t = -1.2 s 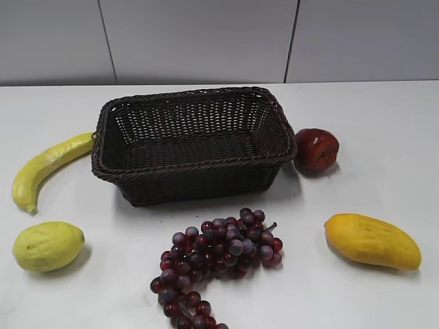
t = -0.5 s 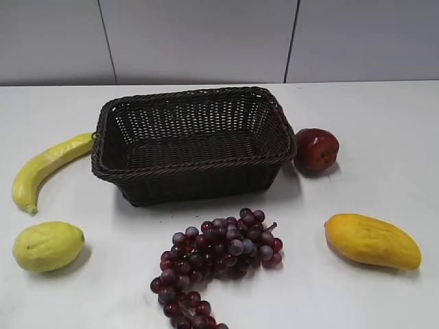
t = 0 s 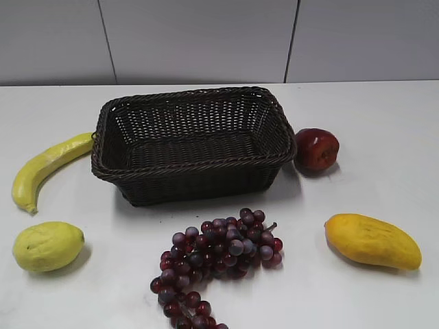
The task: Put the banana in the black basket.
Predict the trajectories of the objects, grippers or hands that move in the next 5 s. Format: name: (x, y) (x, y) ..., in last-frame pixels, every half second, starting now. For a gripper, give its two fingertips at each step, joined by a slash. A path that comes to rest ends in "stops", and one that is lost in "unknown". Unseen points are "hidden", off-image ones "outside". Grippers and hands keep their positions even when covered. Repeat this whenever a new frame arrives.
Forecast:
yellow banana: (47, 165) (47, 165) (47, 165) (47, 165) (47, 164) (47, 161) (44, 125) (39, 54) (101, 29) (186, 80) (195, 134)
robot's left gripper: outside outside outside outside/(24, 155) (7, 153)/(43, 158) (16, 170)/(49, 176) (23, 171)/(40, 175) outside/(13, 59) outside/(110, 4) (178, 92)/(190, 108) (176, 115)/(194, 143)

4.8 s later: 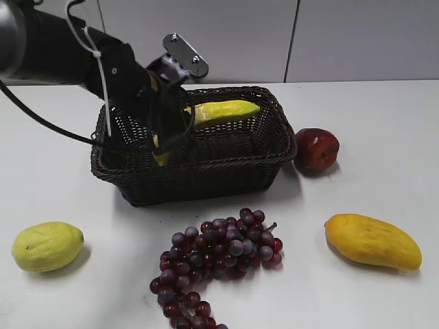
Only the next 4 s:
yellow banana: (197, 122) (194, 142) stops
robot's left gripper: (180, 118)/(190, 133) (173, 95)/(196, 126) (65, 23)/(105, 45) outside outside outside outside stops

